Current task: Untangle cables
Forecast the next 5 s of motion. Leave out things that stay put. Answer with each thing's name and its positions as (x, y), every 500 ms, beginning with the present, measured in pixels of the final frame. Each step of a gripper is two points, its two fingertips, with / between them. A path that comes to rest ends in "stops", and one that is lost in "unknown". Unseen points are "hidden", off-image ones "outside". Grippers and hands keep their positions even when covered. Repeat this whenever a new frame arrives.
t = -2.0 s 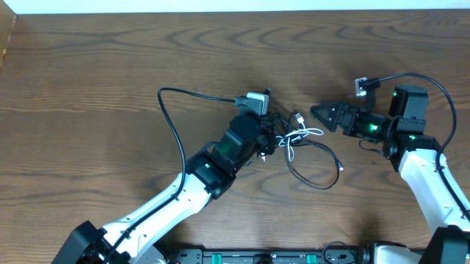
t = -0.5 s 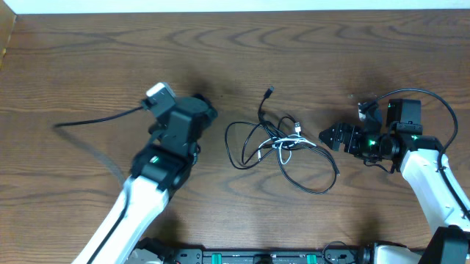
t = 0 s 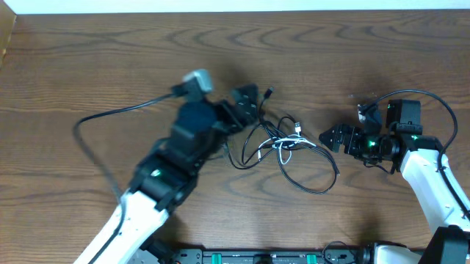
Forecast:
black cable: (281, 147) (281, 147) (280, 148) (279, 147) (277, 146) (275, 148) (273, 150) (273, 151) (269, 151) (260, 151) (252, 153)
white cable: (285, 144) (285, 144) (285, 145) (284, 143) (283, 140) (283, 142) (283, 145) (280, 147) (277, 147) (270, 144) (260, 152)
robot's left gripper: (228, 102)/(258, 89) (262, 139)/(291, 123) (265, 130)/(276, 122) (267, 124)/(268, 123) (269, 124)/(269, 123) (266, 127)/(267, 126) (269, 130)/(270, 128) (272, 132)/(272, 130) (257, 134)/(258, 133) (240, 128)/(240, 127) (236, 130)/(237, 129)
robot's right gripper: (321, 137)/(346, 147) (321, 137)/(346, 147) (321, 142)/(346, 153) (312, 151)/(329, 163) (301, 156)/(315, 164) (299, 156)/(311, 163) (289, 159)/(298, 160) (280, 156)/(287, 154) (284, 156)/(284, 156) (322, 140)/(322, 140) (345, 130)/(345, 130)

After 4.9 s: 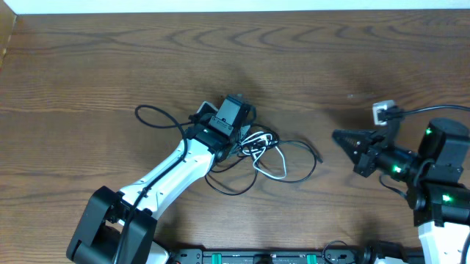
black cable: (253, 153) (248, 157) (246, 159) (255, 150) (264, 143) (269, 139) (274, 136) (275, 136) (274, 136) (273, 136) (268, 139)
white cable: (261, 150) (252, 159) (249, 162) (267, 150) (281, 143) (284, 144) (287, 144) (287, 144) (288, 143) (288, 142) (284, 145)
robot's left gripper: (237, 130)/(238, 129) (223, 135)/(224, 134) (222, 134)/(223, 133) (250, 122)/(251, 121) (271, 109)/(271, 108) (284, 104)/(285, 104) (289, 105)/(290, 105) (286, 104)/(287, 104) (286, 104)/(287, 104) (286, 104)/(287, 104) (282, 110)/(283, 110)
robot's right gripper: (335, 134)/(335, 134) (375, 122)/(375, 122) (401, 124)/(403, 125) (362, 140)/(371, 148) (315, 156)/(328, 155) (311, 149)/(316, 154) (306, 138)/(308, 148) (295, 129)/(297, 137) (294, 126)/(295, 132) (292, 127)/(292, 127) (303, 102)/(303, 102)

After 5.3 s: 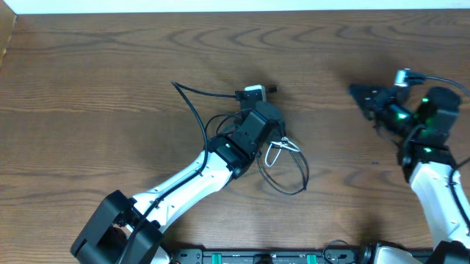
robot's left gripper: (269, 114)/(270, 114) (271, 106)/(272, 105) (271, 105)/(272, 105) (271, 105)/(272, 105) (271, 105)/(272, 105) (261, 121)/(262, 121) (263, 118)/(264, 118) (263, 118)/(264, 118) (263, 118)/(264, 118) (262, 119)/(263, 119) (258, 126)/(259, 126)
robot's right gripper: (352, 86)/(352, 86) (310, 132)/(313, 143) (304, 142)/(309, 156) (296, 138)/(299, 146) (297, 139)/(298, 140) (342, 102)/(342, 102) (347, 120)/(351, 124) (299, 148)/(305, 156) (288, 142)/(289, 144) (294, 123)/(294, 123) (317, 112)/(317, 112)

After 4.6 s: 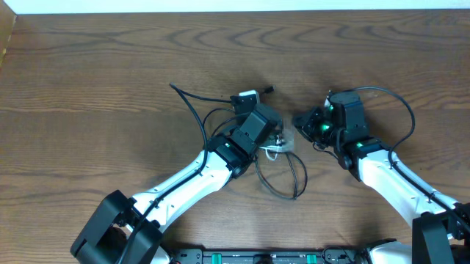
black cable: (261, 145) (260, 149) (259, 150) (266, 149) (272, 148) (278, 147) (276, 146) (272, 154) stops
white cable: (277, 144) (274, 149) (272, 152) (276, 151) (280, 150) (283, 149) (283, 148) (277, 154) (276, 157) stops
robot's left gripper: (261, 122)/(262, 121) (257, 126)/(258, 127) (257, 127)/(258, 127) (259, 124)/(260, 124) (270, 116)/(271, 115) (265, 125)/(266, 124) (263, 128)/(264, 127) (251, 140)/(252, 140) stops
robot's right gripper: (294, 118)/(294, 118) (327, 109)/(327, 109) (354, 113)/(354, 113) (376, 129)/(376, 129) (327, 151)/(333, 161) (300, 141)/(304, 149) (291, 142)/(291, 142) (311, 105)/(311, 105) (333, 103)/(333, 106) (292, 152)/(296, 159) (287, 159)/(291, 166)

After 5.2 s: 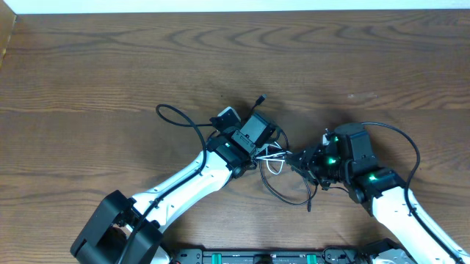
black cable: (270, 156) (270, 156) (270, 157) (271, 156) (274, 149) (278, 138) (281, 132) (284, 135) (287, 139) (284, 141) (258, 148)
white cable: (273, 157) (273, 157) (272, 152) (275, 144) (281, 140) (289, 137) (295, 136) (295, 137) (295, 138) (305, 133) (274, 152)
robot's left gripper: (250, 140)/(251, 139) (249, 140)/(251, 139) (249, 140)/(250, 140) (249, 139)/(250, 138) (246, 142)/(247, 141) (268, 111)/(269, 111) (284, 102)/(285, 102) (286, 104)/(288, 104) (290, 108)/(291, 107) (275, 133)/(277, 133) (239, 133)/(240, 133)
robot's right gripper: (287, 159)/(291, 165) (284, 155)/(288, 162) (273, 157)/(273, 157) (270, 137)/(270, 137) (343, 100)/(343, 100) (384, 97)/(383, 99) (328, 134)/(329, 139) (318, 146)/(323, 153) (311, 141)/(311, 141) (347, 102)/(347, 102) (399, 69)/(399, 69)

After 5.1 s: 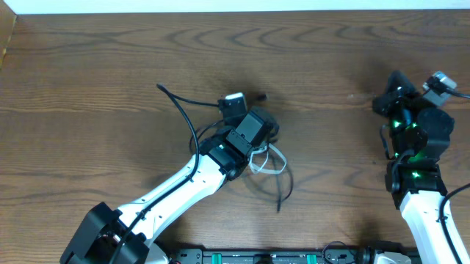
black cable: (251, 150) (276, 135) (275, 132) (274, 134) (273, 141) (270, 145) (274, 143) (266, 137) (269, 133) (281, 129) (273, 125)
white cable: (265, 157) (287, 134) (287, 132) (286, 132) (286, 138) (287, 143) (287, 139) (276, 134) (278, 134) (288, 135) (282, 129)
robot's left gripper: (245, 124)/(246, 124) (271, 102)/(272, 102) (271, 102)/(272, 102) (269, 107)/(270, 106) (274, 110)/(275, 109) (278, 114)/(279, 113) (255, 110)/(256, 110) (219, 122)/(221, 121) (278, 91)/(279, 90) (283, 94)/(284, 94) (264, 89)/(265, 89)
robot's right gripper: (392, 74)/(392, 74) (322, 116)/(327, 116) (281, 151)/(284, 149) (282, 141)/(297, 136) (283, 144)/(288, 142) (281, 149)/(281, 149) (308, 136)/(308, 136) (347, 121)/(347, 120) (345, 123)/(344, 115) (321, 118)/(320, 118) (294, 134)/(295, 138)

